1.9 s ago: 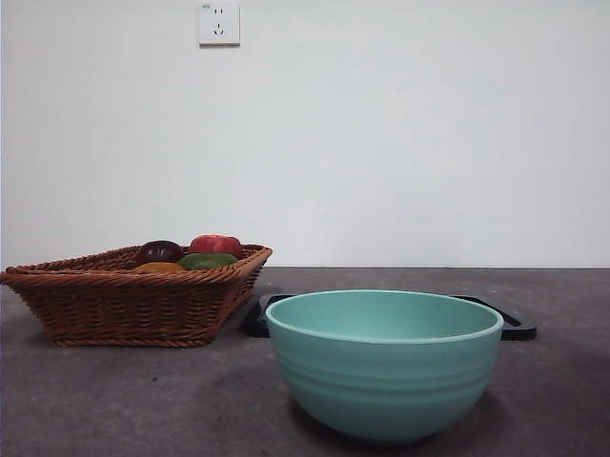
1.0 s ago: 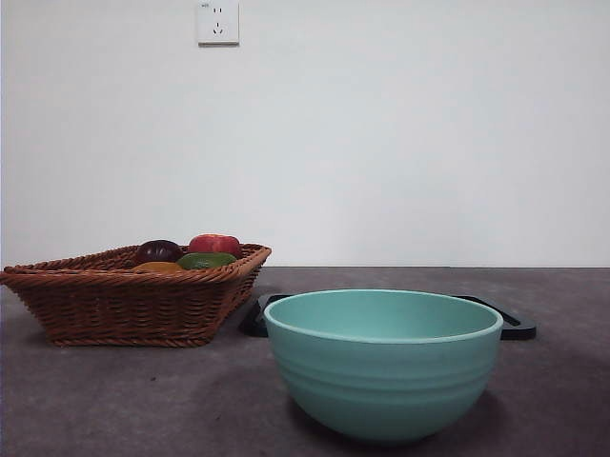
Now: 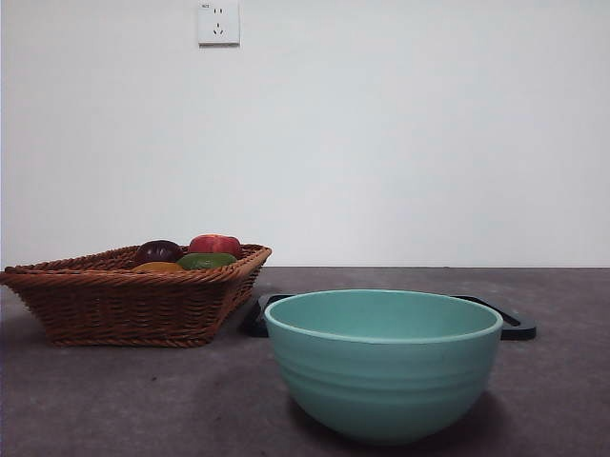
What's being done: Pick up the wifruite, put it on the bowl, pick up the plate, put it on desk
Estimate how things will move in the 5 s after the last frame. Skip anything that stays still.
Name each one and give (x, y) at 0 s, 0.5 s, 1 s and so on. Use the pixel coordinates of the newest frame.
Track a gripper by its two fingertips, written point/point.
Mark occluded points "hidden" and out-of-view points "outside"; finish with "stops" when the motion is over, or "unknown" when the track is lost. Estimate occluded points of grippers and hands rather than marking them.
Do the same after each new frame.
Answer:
orange fruit: (158, 284) (158, 284) (158, 284) (158, 284) (158, 284) (158, 284) (157, 284) (151, 263) (141, 171) (165, 84) (252, 51)
left gripper: outside outside outside outside outside (36, 170)/(125, 152) (114, 253)/(189, 253) (116, 272)/(183, 273) (106, 175)/(174, 182) (123, 88)/(205, 94) (198, 64)/(305, 60)

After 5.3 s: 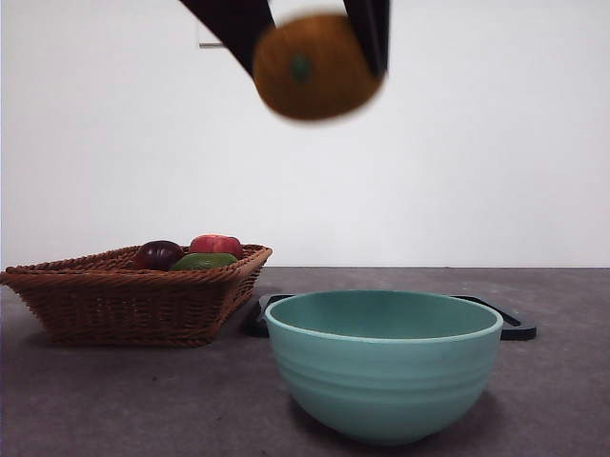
orange fruit: (318, 67) (376, 308) (380, 345) (377, 360) stops
left gripper: (263, 86)/(380, 76) (330, 318)/(432, 335) (335, 354)/(434, 366) (327, 362)/(448, 373) (309, 252)/(454, 235) (293, 109)/(441, 52) outside outside outside outside outside

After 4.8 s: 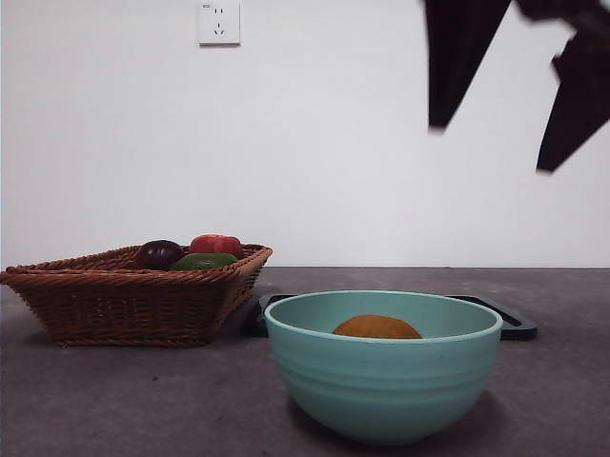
orange fruit: (376, 361) (376, 361) (392, 356) (374, 294) (360, 241) hidden hidden hidden hidden hidden hidden
teal bowl: (384, 365) (384, 365) (401, 362) (380, 299) (363, 253) (368, 279) (370, 289) stops
right gripper: (437, 129)/(544, 171) (434, 328)/(545, 321) (461, 334)/(499, 329) (435, 269)/(445, 267) (406, 221)/(426, 221) (395, 225)/(443, 225) outside outside outside outside outside

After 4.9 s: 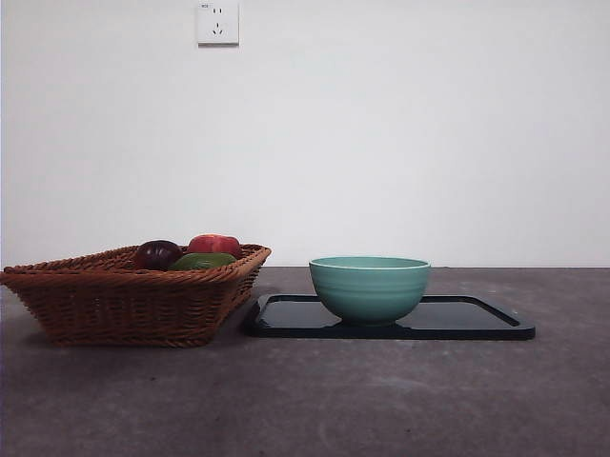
orange fruit: hidden hidden hidden hidden hidden hidden hidden (371, 240) (334, 119) (168, 91) (105, 162)
left gripper: outside outside (300, 129)/(393, 103) (336, 225)/(421, 221) (341, 244)/(413, 244) (340, 251)/(409, 252) (343, 272)/(398, 273) (349, 237)/(396, 242) (308, 116)/(363, 118) (136, 85)/(202, 92) (73, 159)/(141, 163)

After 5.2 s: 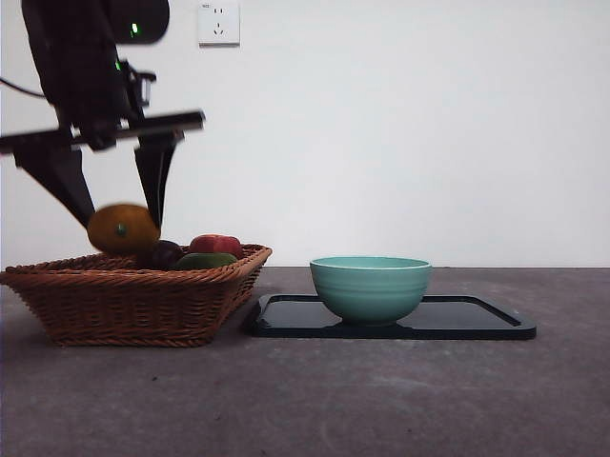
orange fruit: (123, 229) (139, 278) (141, 283) stops
left gripper: (93, 231)/(158, 229) (109, 277)/(173, 277) (106, 233)/(187, 226) (110, 147)/(202, 130) outside outside outside outside outside outside outside
right gripper: outside outside outside outside outside outside outside (494, 90)/(606, 145) (393, 169)/(492, 207) (376, 257)/(453, 274) (415, 271)/(422, 272)

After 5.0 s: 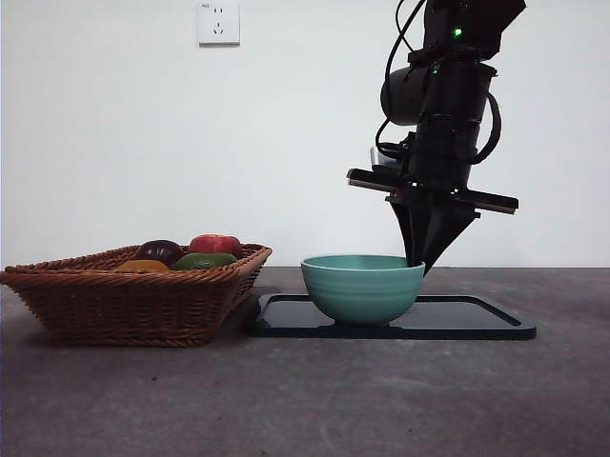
teal bowl: (363, 288) (388, 180) (374, 19) (350, 153) (366, 311) (384, 323) (393, 358) stops
right gripper: (414, 275)/(420, 277) (445, 168)/(454, 169) outside outside (441, 285)/(452, 283) (446, 297)/(477, 297) (430, 320)/(508, 327) (409, 235)/(535, 267) outside outside outside

